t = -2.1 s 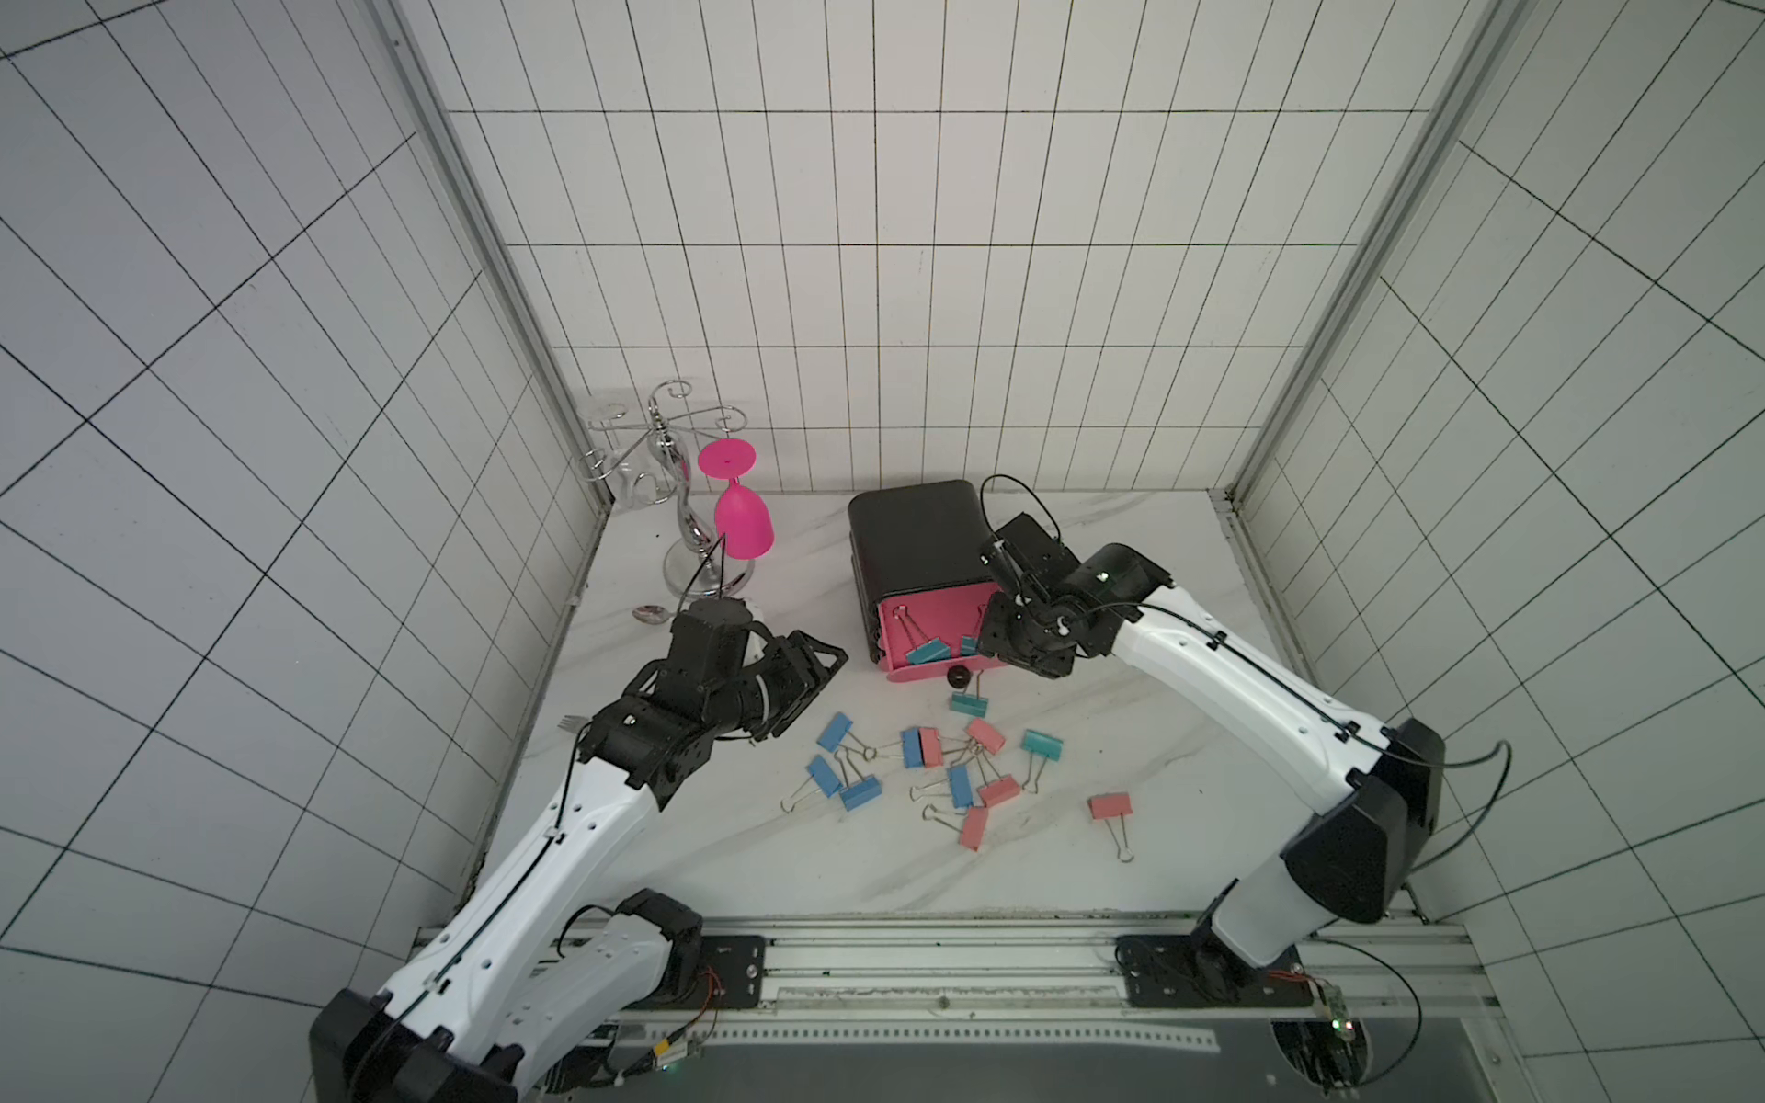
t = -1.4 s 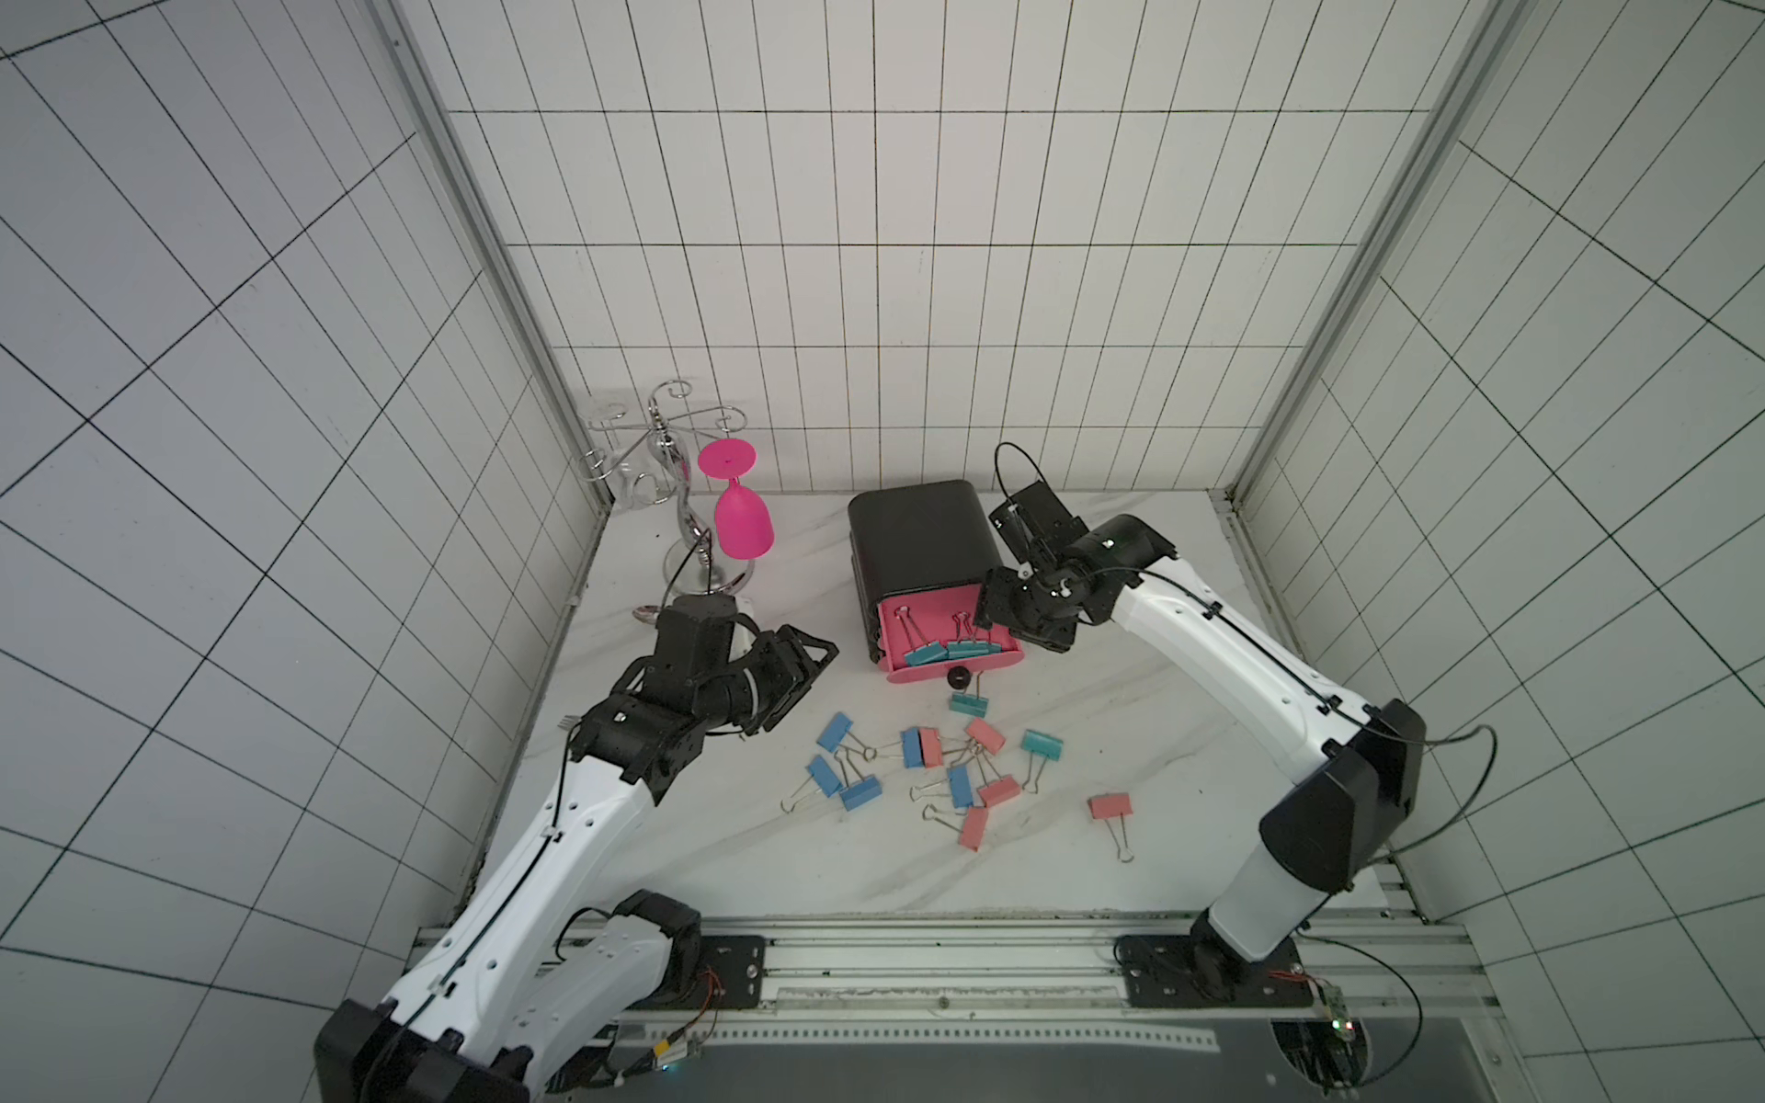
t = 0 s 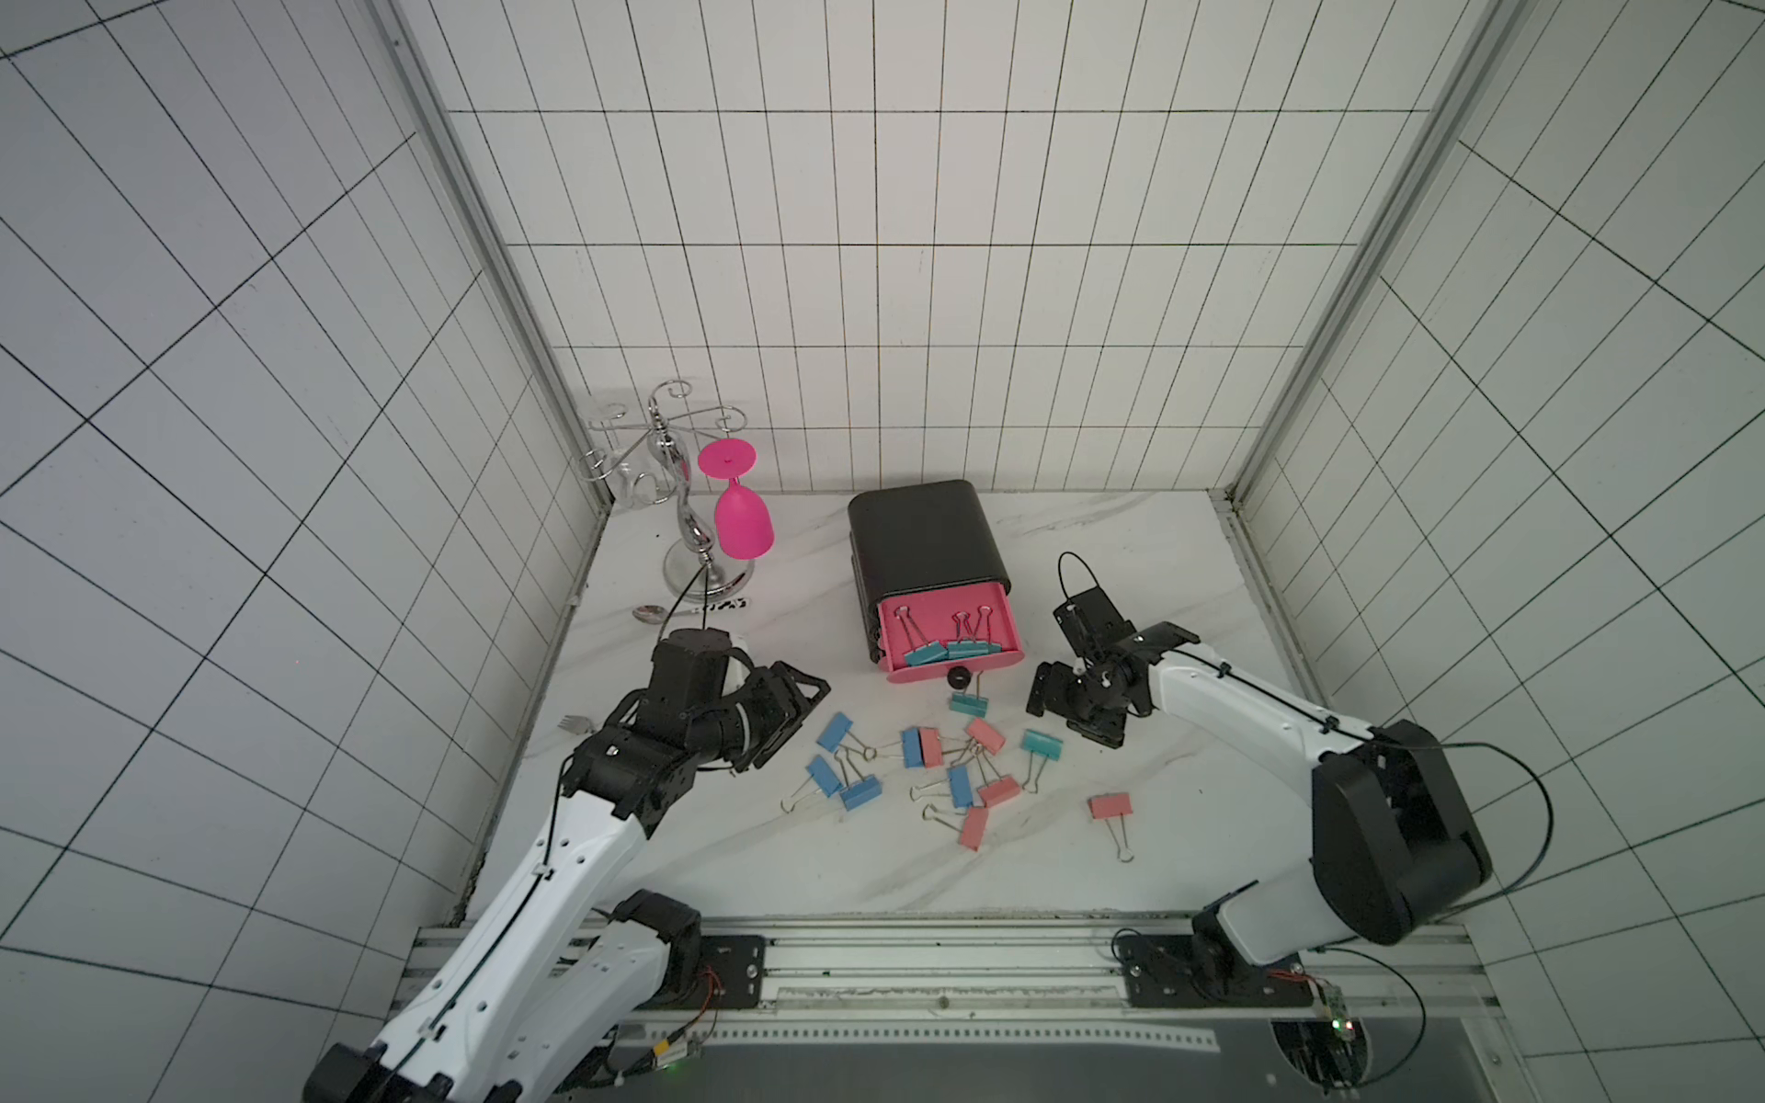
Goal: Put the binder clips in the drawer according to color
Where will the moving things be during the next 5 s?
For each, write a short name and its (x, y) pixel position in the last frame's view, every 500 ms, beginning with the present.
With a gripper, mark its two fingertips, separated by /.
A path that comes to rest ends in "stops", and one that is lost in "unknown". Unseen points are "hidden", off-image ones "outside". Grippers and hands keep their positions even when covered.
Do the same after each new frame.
teal binder clip: (1040, 753) (1040, 753) (1042, 755) (1051, 769) (1066, 741) (1067, 697) (1046, 655) (996, 623) (977, 602) (958, 609) (957, 609)
robot's left gripper: (799, 719)/(827, 687) (801, 720)/(829, 688) (803, 718)/(830, 685) (804, 717)/(831, 685) (806, 695)/(834, 662) (811, 667)/(839, 633) (799, 641)/(828, 606) (797, 628)/(825, 595) (792, 636)/(819, 603) (787, 653)/(814, 622) (782, 739)/(810, 706)
robot's right gripper: (1031, 708)/(1082, 731) (1026, 727)/(1073, 749) (1025, 734)/(1063, 751) (1038, 746)/(1070, 761) (1060, 722)/(1092, 739) (1060, 670)/(1091, 688) (1039, 625)/(1069, 642) (988, 599)/(1017, 616) (974, 561)/(1006, 589) (1004, 584)/(1041, 604) (1059, 737)/(1087, 749)

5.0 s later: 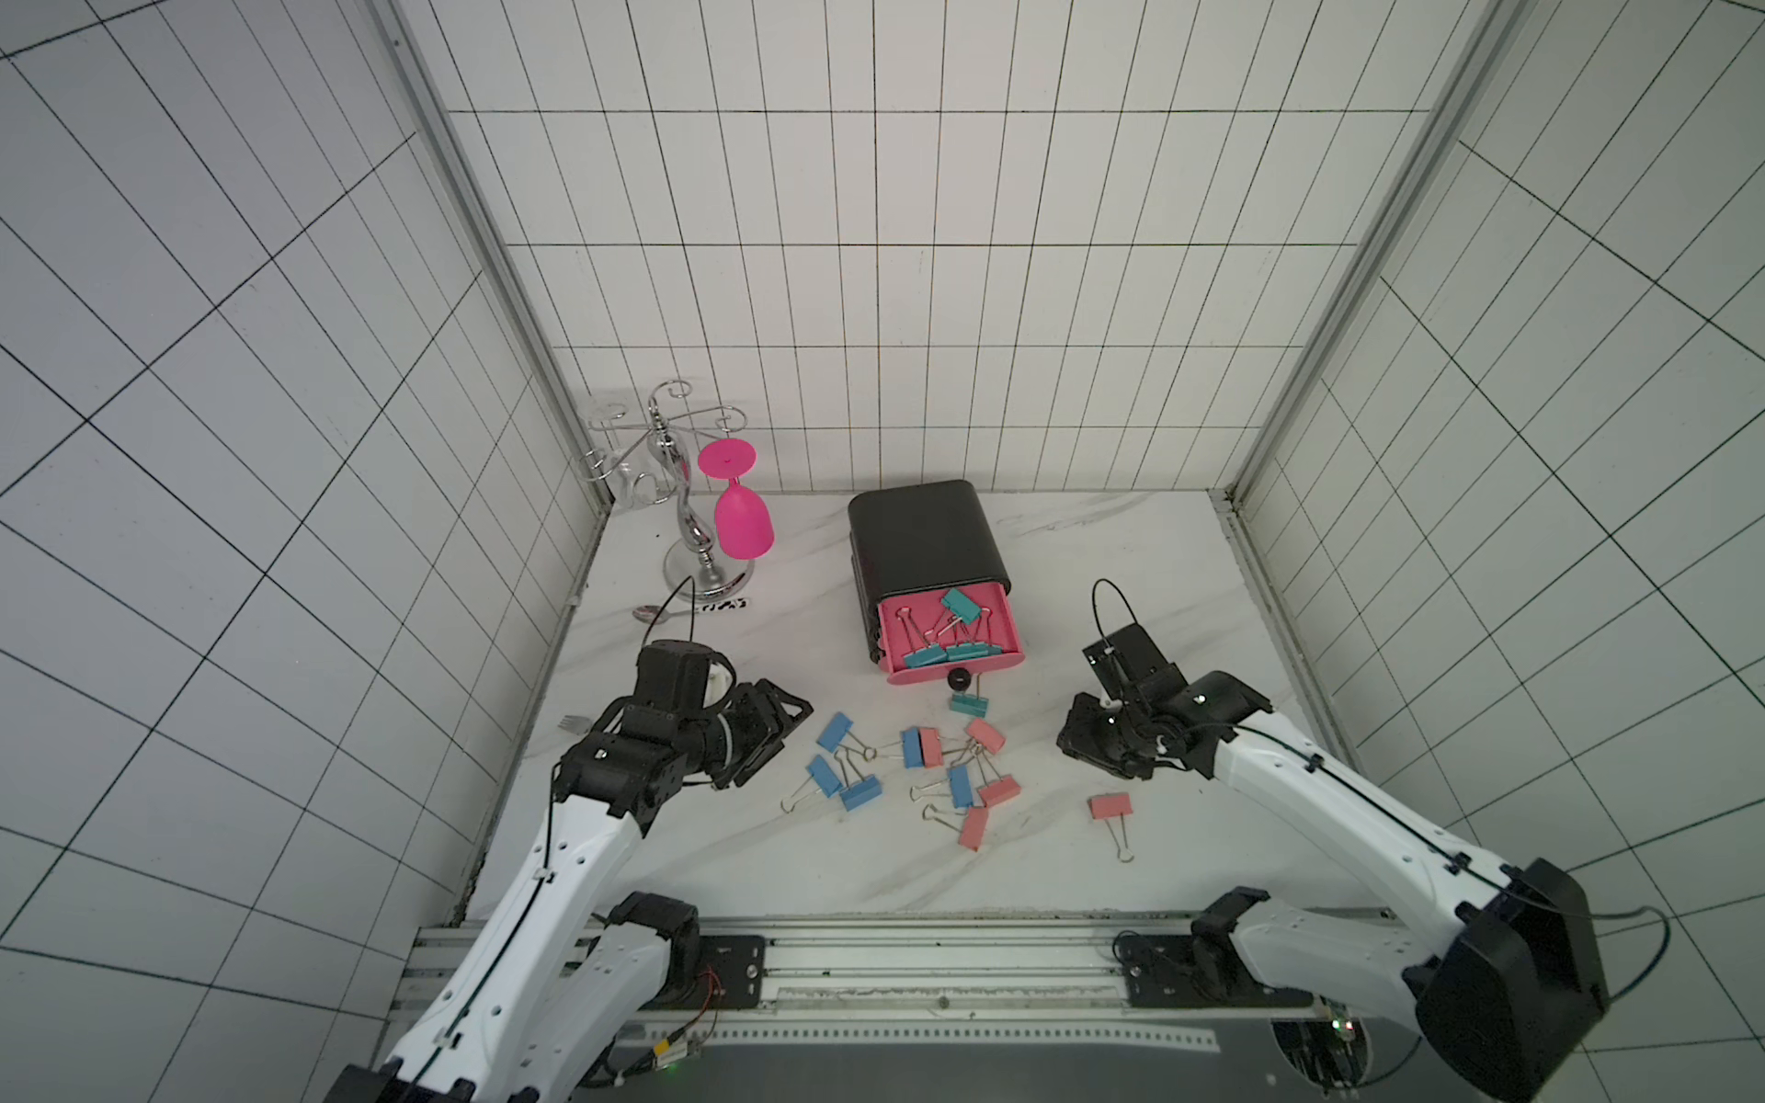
teal binder clip: (968, 700) (968, 700) (968, 700) (968, 700) (968, 700) hidden hidden hidden hidden (1070, 728) (1070, 728)
pink drawer with black knob: (949, 634) (949, 630) (941, 605) (935, 584) stops
robot's left gripper: (782, 740)/(810, 708) (821, 746)/(845, 720) (830, 722)/(854, 695) (818, 719)/(843, 690) (799, 724)/(825, 693) (779, 751)/(806, 718) (764, 772)/(792, 738) (760, 783)/(788, 749) (771, 759)/(798, 724) (786, 718)/(812, 684) (776, 710)/(801, 676)
robot's right gripper: (1059, 740)/(1084, 751) (1008, 679)/(1013, 681) (975, 642)/(980, 644) (971, 626)/(978, 630) (983, 690)/(1022, 697) (957, 694)/(1004, 694) (953, 698)/(999, 698) (963, 701)/(997, 703) (1039, 723)/(1084, 731) (997, 644)/(1037, 650) (938, 613)/(973, 617)

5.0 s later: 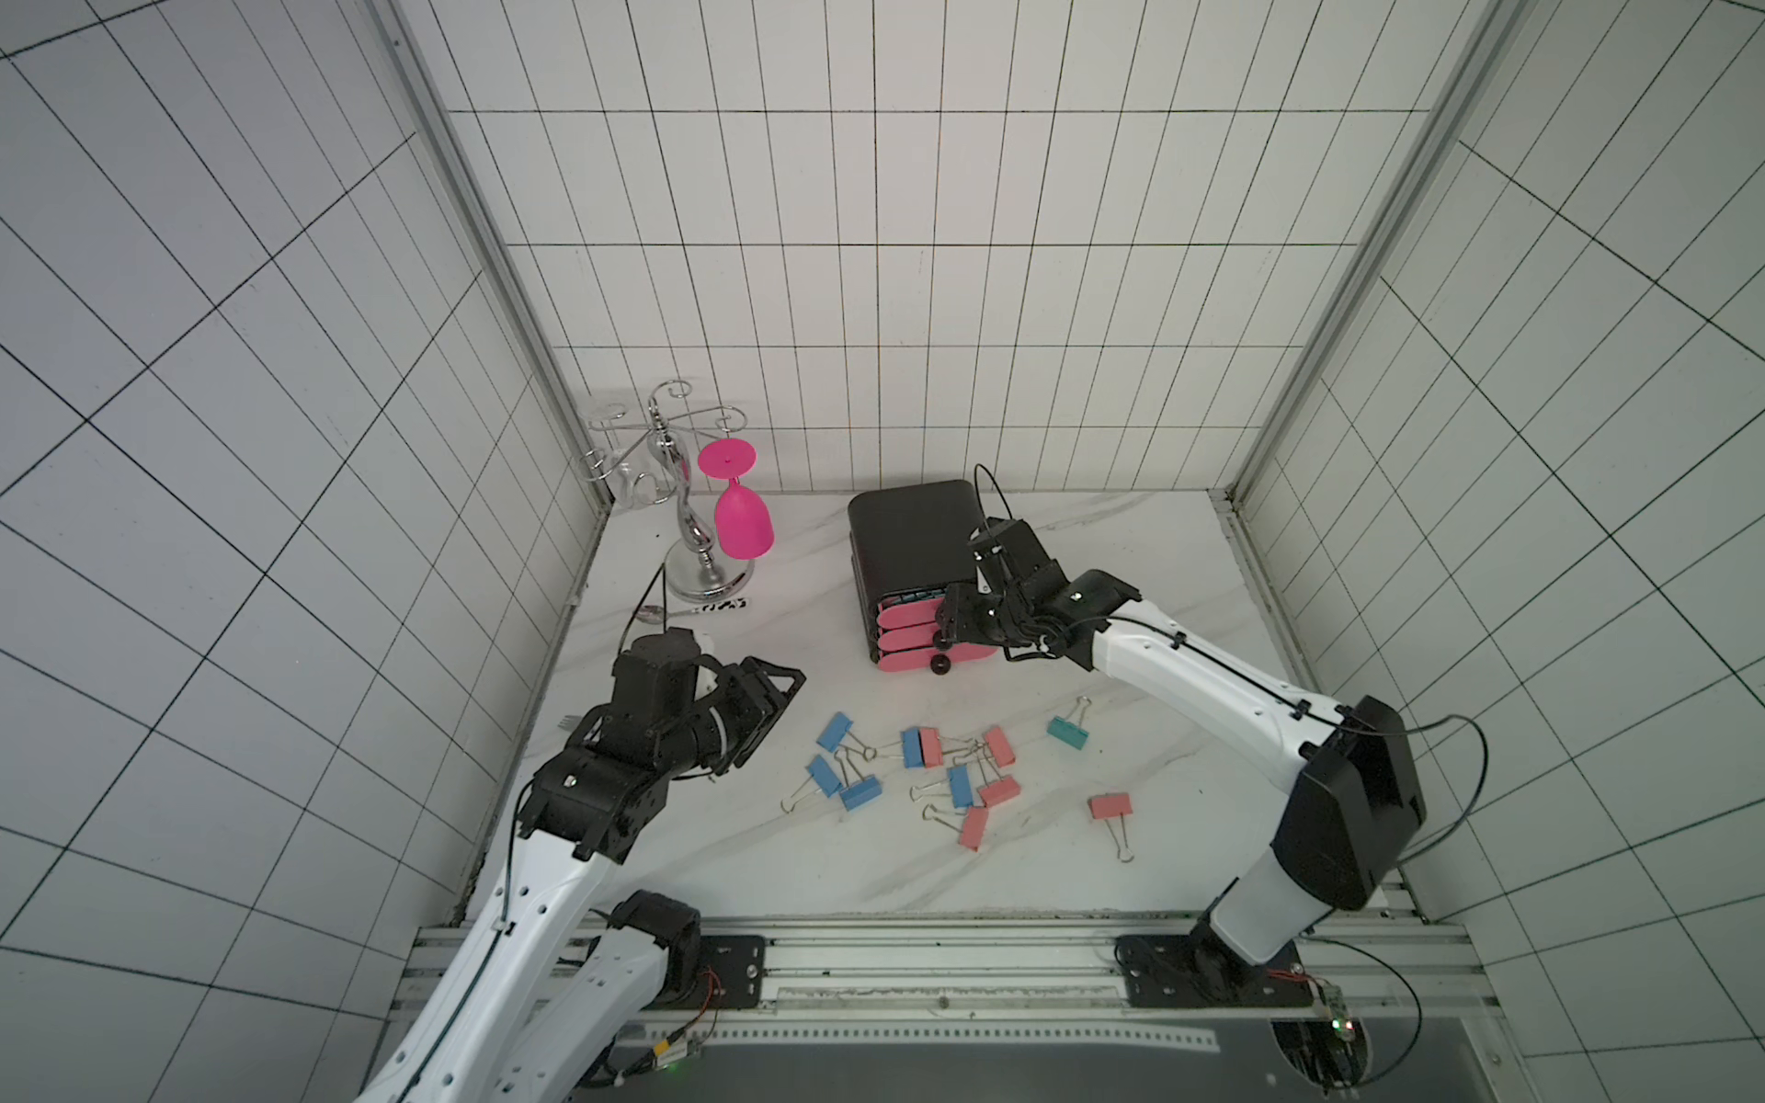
pink drawer with black knob: (932, 574) (932, 574) (932, 574) (934, 581) (944, 616) stops
robot's right gripper: (940, 614)/(975, 618) (941, 613)/(969, 617) (933, 611)/(957, 614) (934, 616)/(953, 619) (950, 653)/(971, 657) (953, 659)/(992, 666) (1031, 671)/(1080, 686) (1076, 698)/(1128, 725) (1069, 705)/(1122, 734) (1046, 710)/(1095, 737) (1044, 714)/(1085, 739)

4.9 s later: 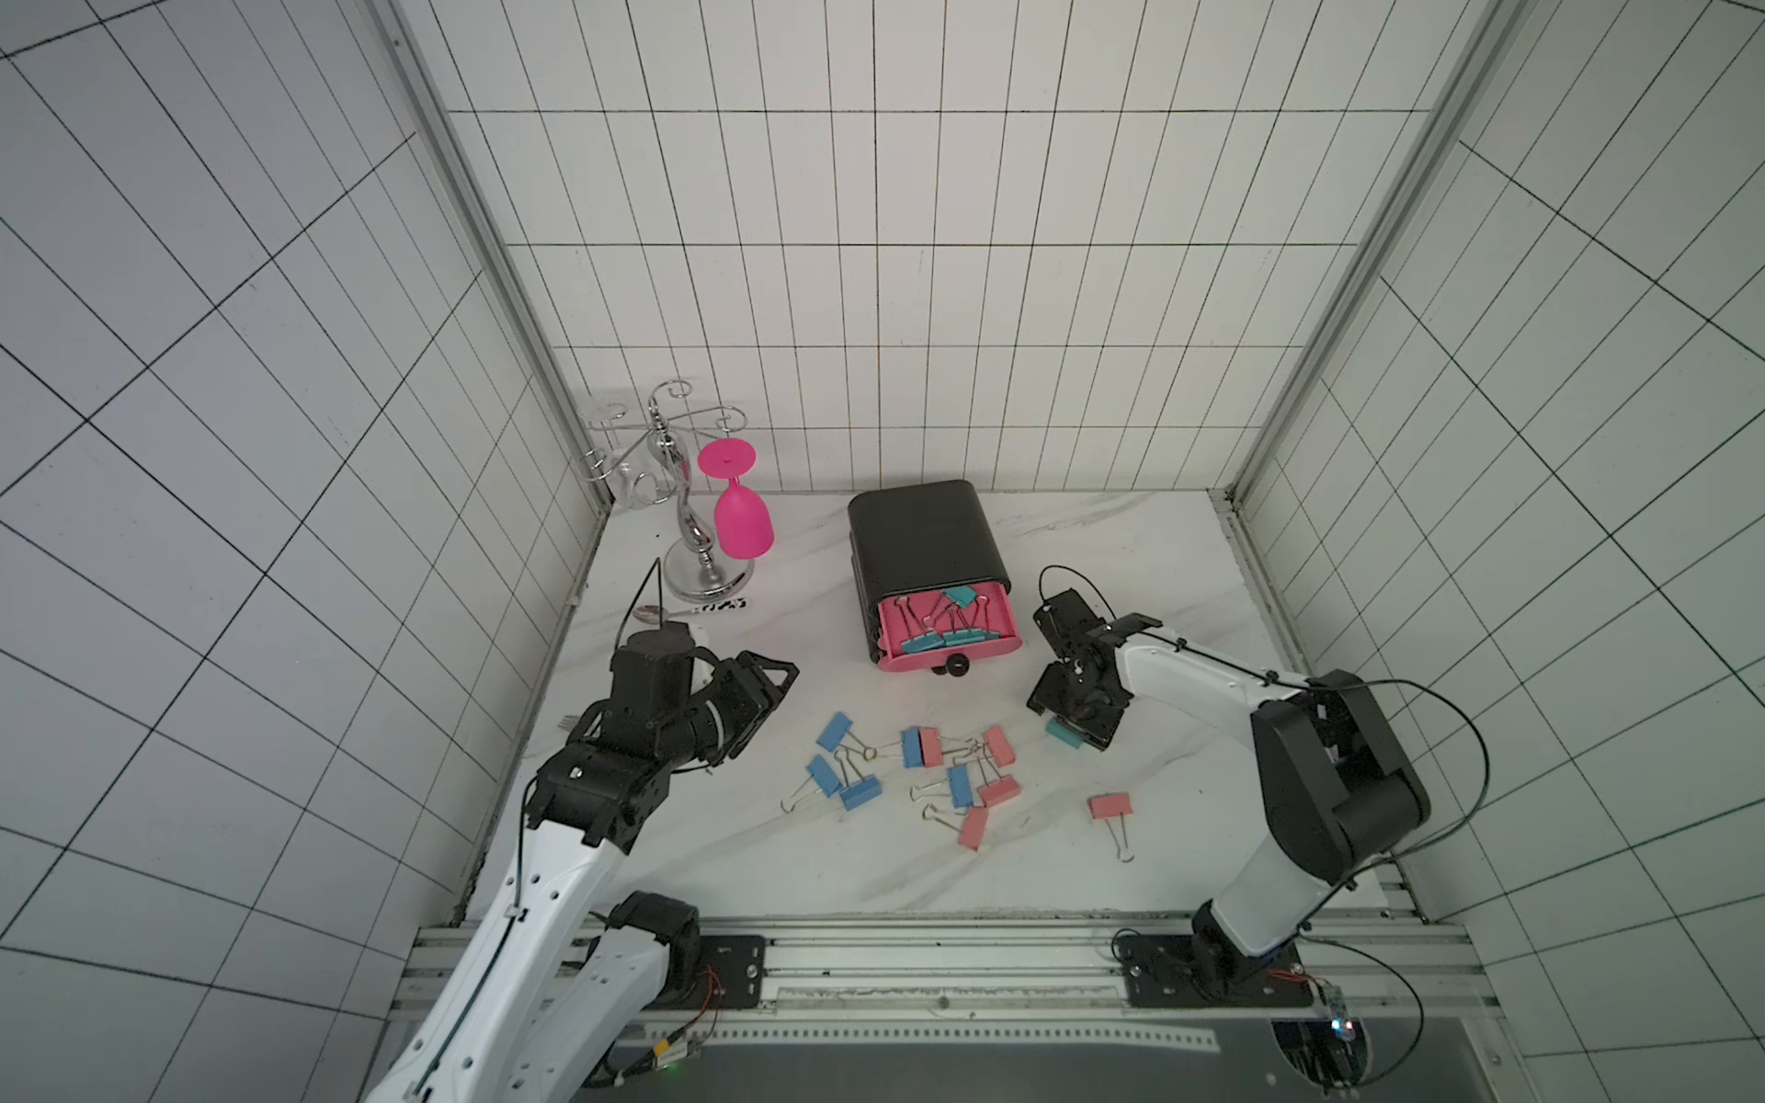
teal binder clip: (1070, 728) (1067, 731) hidden hidden (952, 596) (934, 613) (927, 620) (927, 620) (927, 618) (922, 601) hidden
pink drawer with black knob: (946, 623) (946, 623) (946, 623) (946, 623) (946, 623) (946, 623) (946, 623) (946, 623) (946, 618) (936, 591) (928, 568)
robot's left gripper: (769, 702)/(795, 669) (770, 703)/(796, 671) (775, 698)/(801, 665) (788, 691)/(814, 659) (784, 694)/(810, 662) (782, 687)/(808, 655) (785, 681)/(810, 650) (813, 712)/(839, 683) stops
robot's right gripper: (1044, 711)/(1085, 737) (1053, 728)/(1084, 748) (1074, 669)/(1107, 689) (992, 599)/(1022, 618) (933, 583)/(964, 606) (931, 576)/(966, 599) (951, 608)/(966, 614) (990, 682)/(1001, 686) (976, 659)/(986, 662) (965, 619)/(974, 624) (955, 601)/(963, 606)

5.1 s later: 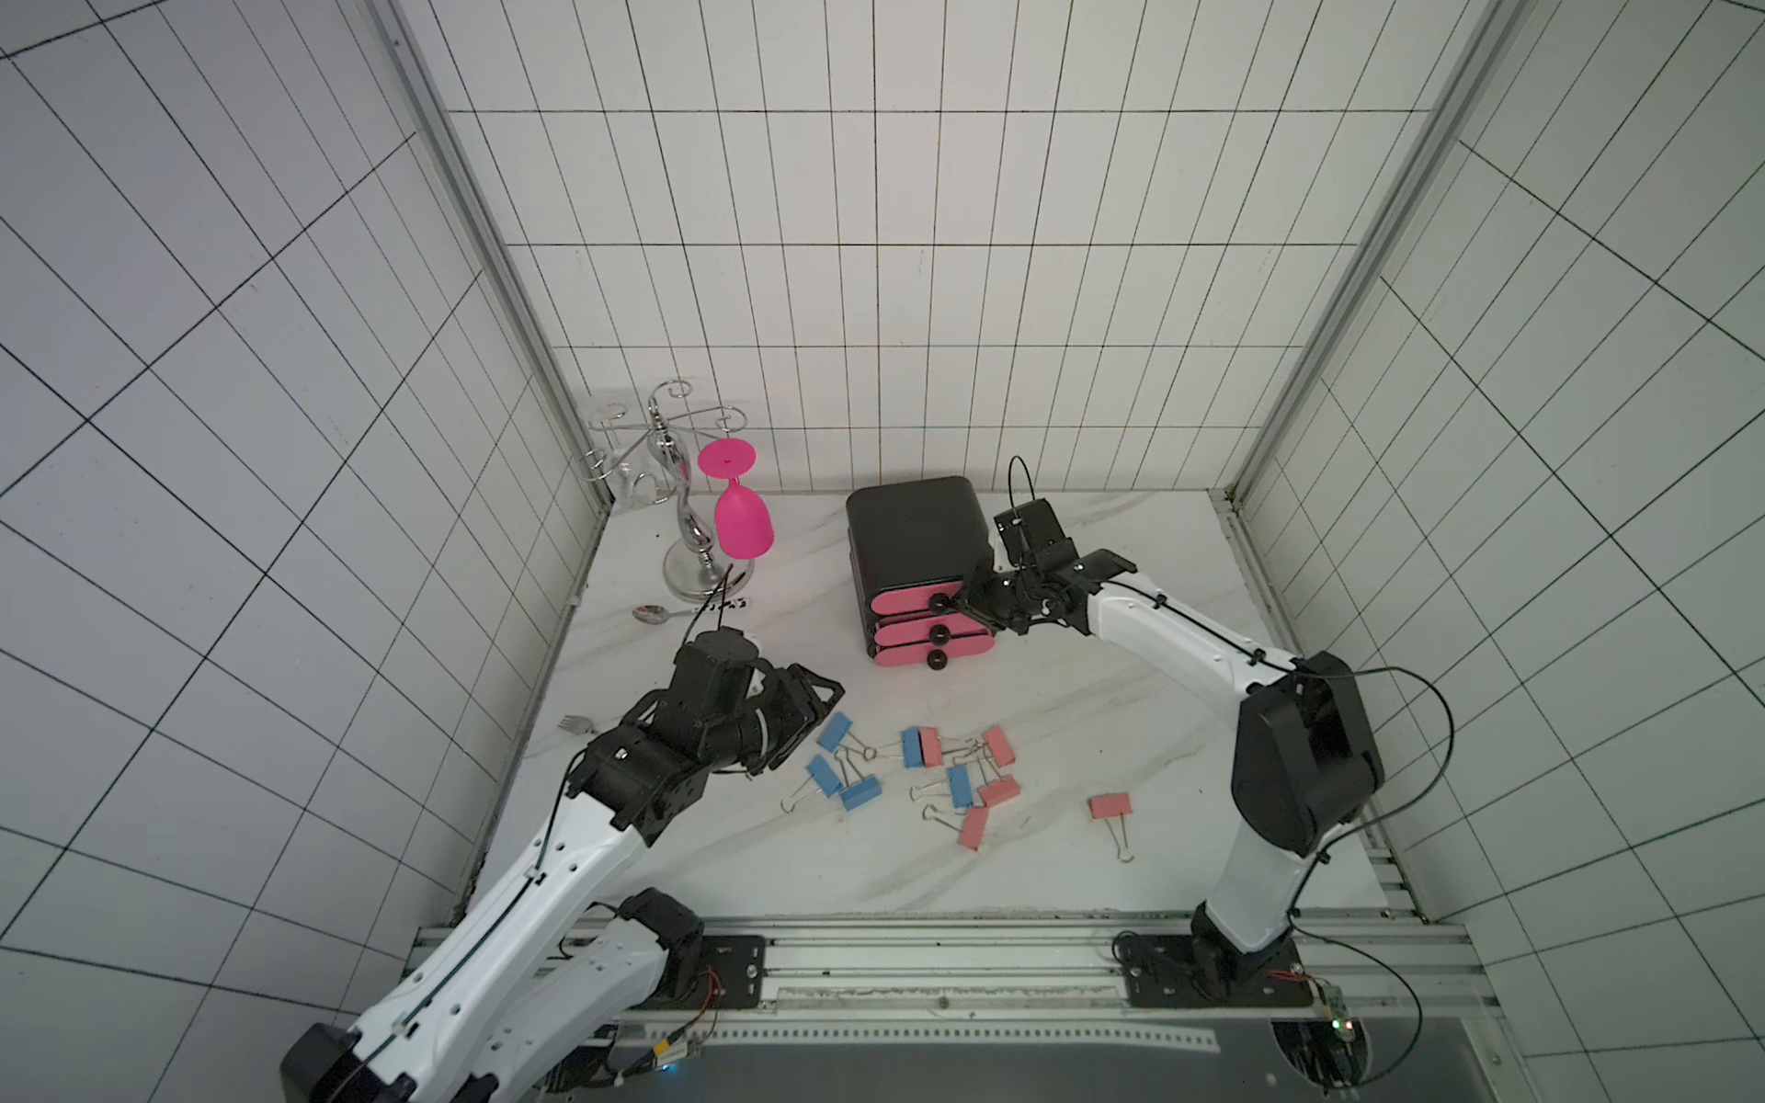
robot's left gripper: (813, 719)/(841, 689) (801, 723)/(829, 693) (783, 730)/(813, 698) (771, 746)/(801, 713) stops
robot's right gripper: (954, 600)/(962, 605) (965, 588)/(975, 593) (947, 632)/(971, 647) (933, 621)/(958, 638) (937, 607)/(956, 623) (941, 595)/(955, 612) (939, 595)/(952, 614) (938, 599)/(949, 616) (942, 606)/(950, 620) (954, 645)/(962, 658) (957, 654)/(972, 674)

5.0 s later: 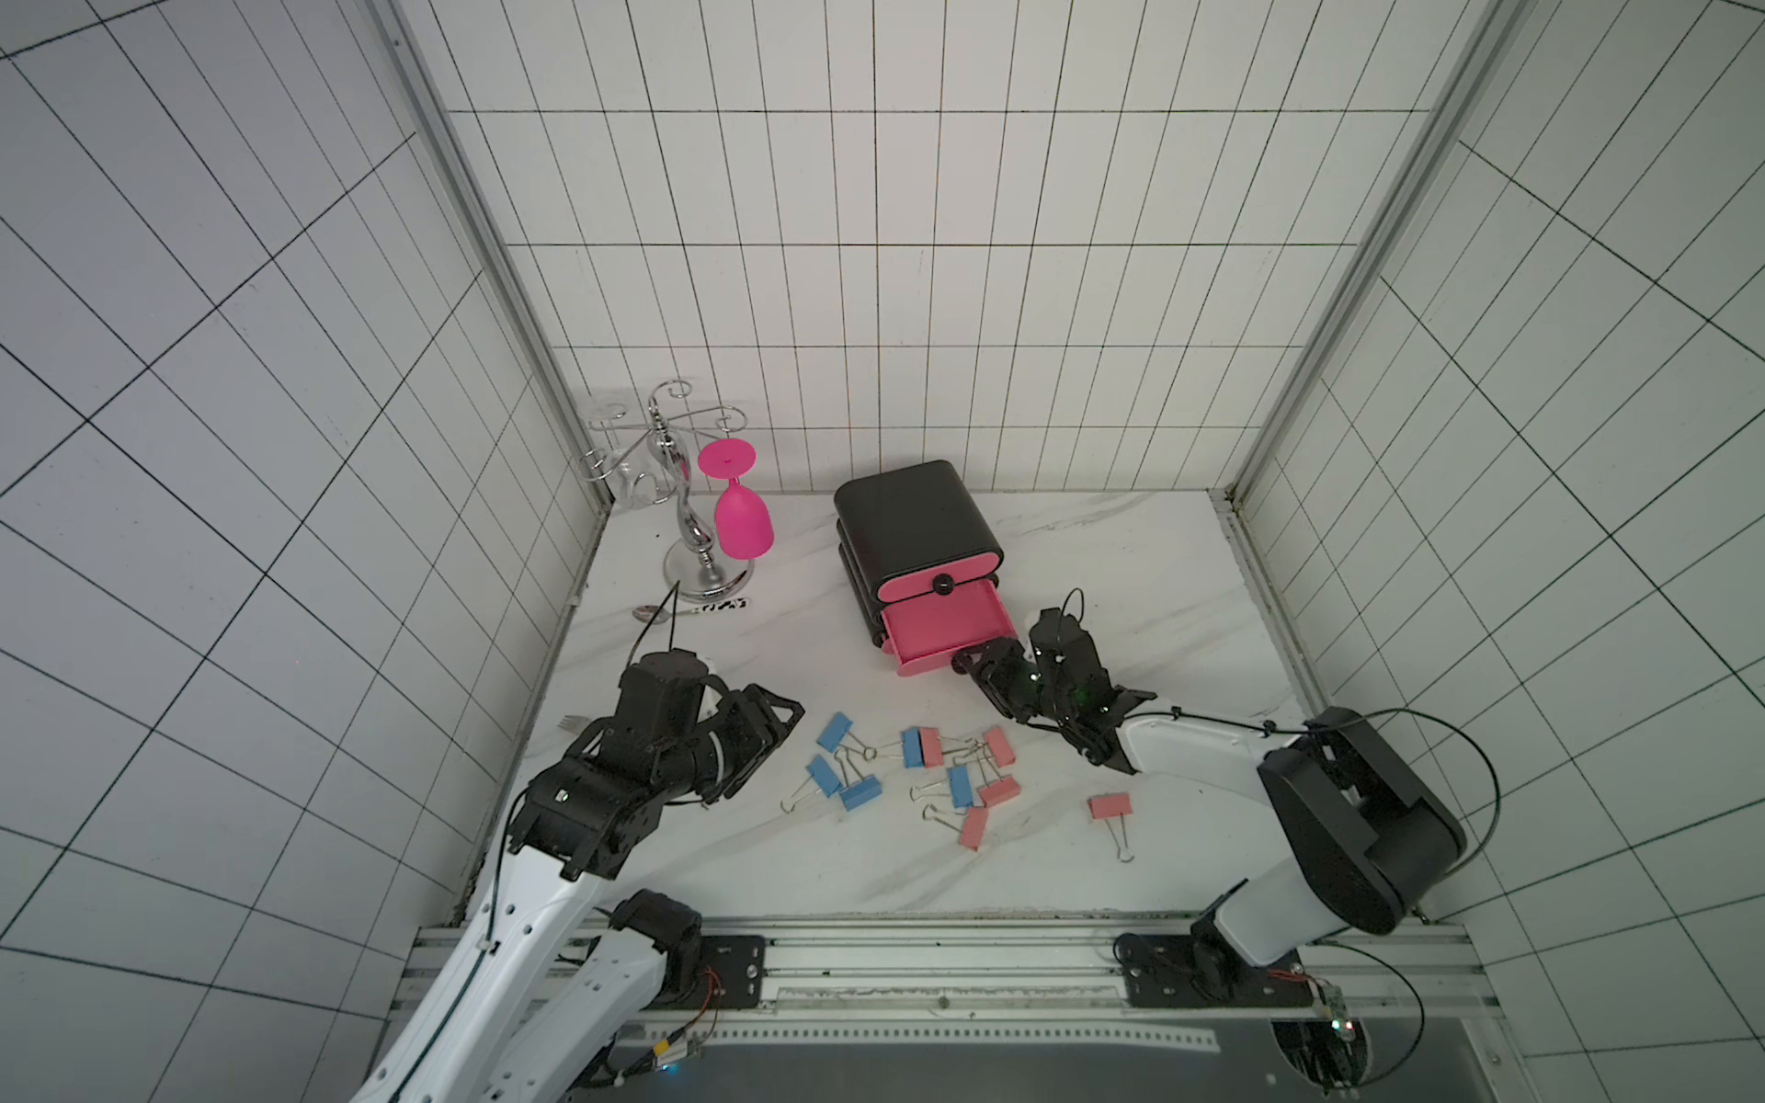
robot's left gripper: (770, 743)/(801, 709) (771, 738)/(801, 703) (776, 732)/(806, 697) (802, 770)/(837, 741) (825, 762)/(857, 733) stops
robot's right gripper: (957, 654)/(972, 674) (967, 673)/(998, 701) (995, 678)/(1030, 702) (1058, 704)/(1107, 725) (1100, 791)/(1160, 814) (1082, 814)/(1142, 843) (1073, 815)/(1130, 845) (1072, 813)/(1127, 845) (1052, 802)/(1105, 829) (1084, 796)/(1144, 818) (1079, 786)/(1135, 802)

